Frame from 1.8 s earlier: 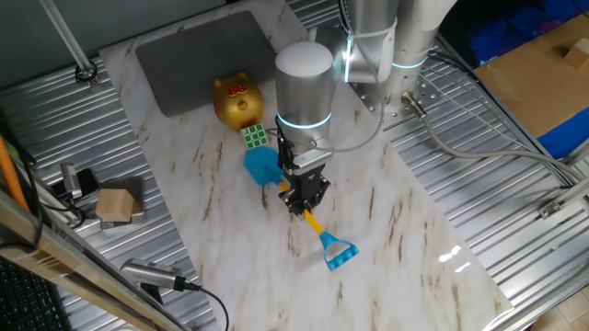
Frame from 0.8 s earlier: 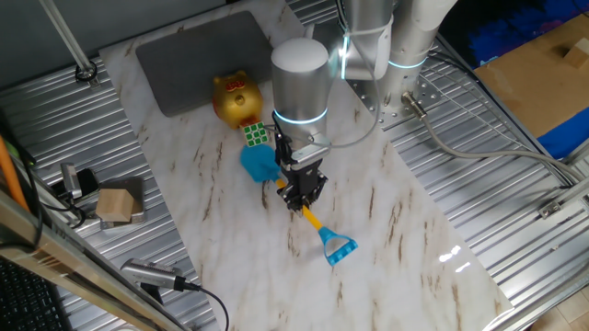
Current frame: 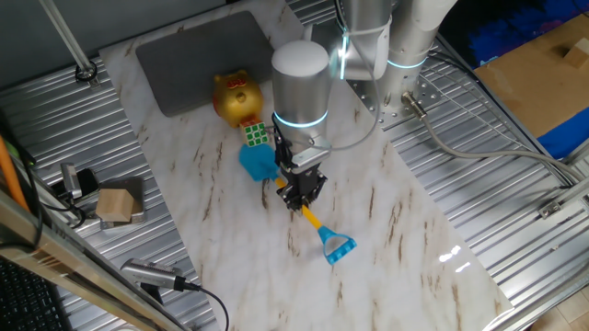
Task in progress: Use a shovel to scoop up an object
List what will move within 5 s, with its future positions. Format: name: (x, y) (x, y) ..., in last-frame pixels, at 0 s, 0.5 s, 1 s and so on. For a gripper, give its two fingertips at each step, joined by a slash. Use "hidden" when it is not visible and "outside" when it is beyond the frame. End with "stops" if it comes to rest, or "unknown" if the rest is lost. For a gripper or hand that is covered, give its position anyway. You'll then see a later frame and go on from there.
blue and yellow toy shovel: (297, 204) (297, 203) (296, 203) (296, 203) (300, 207) (304, 210) (309, 208) (317, 207) (323, 205) (326, 204) (330, 203)
small Rubik's cube: (256, 135) (260, 134) (267, 133) (276, 133) stops
gripper: (305, 209)/(301, 212) (304, 210)/(300, 213) (304, 210)/(299, 213) (304, 210)/(300, 213) (307, 214)/(302, 216) (311, 217)/(306, 220) (317, 217)/(311, 219) (324, 215)/(319, 218) (330, 215)/(325, 217) (335, 213)/(330, 215) (338, 210)/(332, 212)

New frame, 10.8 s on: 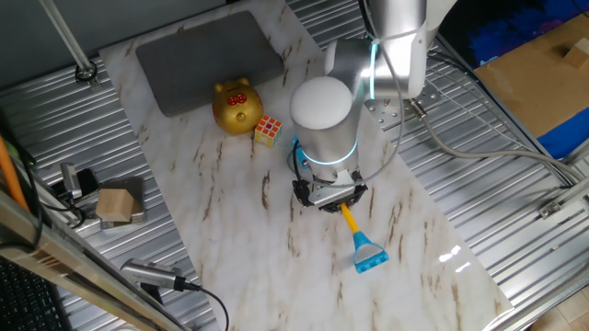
blue and yellow toy shovel: (340, 200) (339, 196) (339, 188) (331, 185) (324, 183) (319, 190) (313, 197) (307, 202) (309, 207) (313, 211) (320, 215)
small Rubik's cube: (268, 131) (268, 131) (268, 131) (267, 133) (266, 134) (265, 135) (260, 137) (254, 140) stops
gripper: (347, 207)/(341, 210) (346, 208)/(341, 210) (346, 197)/(341, 199) (338, 194)/(333, 196) (330, 191)/(325, 194) (327, 198)/(322, 200) (322, 207)/(317, 209) (315, 211)/(310, 214) (317, 218)/(311, 221) (324, 219)/(319, 222) (331, 223)/(325, 226)

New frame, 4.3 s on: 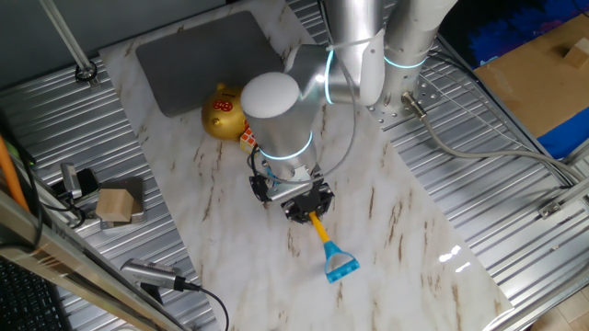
blue and yellow toy shovel: (310, 210) (318, 212) (324, 220) (328, 225) (331, 225) (332, 224) (332, 224) (331, 224) (331, 219) (331, 214) (330, 210)
gripper: (319, 220)/(314, 222) (327, 221)/(321, 223) (335, 225)/(330, 228) (336, 230)/(332, 234) (338, 230)/(334, 233) (340, 228)/(336, 231) (340, 229)/(335, 232) (340, 228)/(335, 231) (339, 223)/(335, 226) (340, 217)/(336, 221) (339, 214)/(334, 217)

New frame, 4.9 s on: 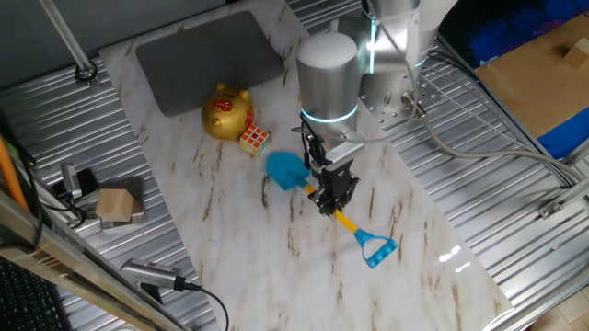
blue and yellow toy shovel: (330, 211) (330, 209) (329, 207) (328, 206) (327, 204) (325, 203) (320, 203) (320, 203) (319, 202) (317, 200) (315, 199)
gripper: (339, 214)/(334, 217) (338, 212)/(334, 215) (338, 211)/(333, 215) (337, 210)/(333, 214) (335, 207)/(331, 211) (334, 207)/(330, 211) (330, 207)/(326, 211) (329, 207)/(325, 211) (328, 207)/(324, 211) (327, 204)/(323, 208) (325, 204)/(321, 207)

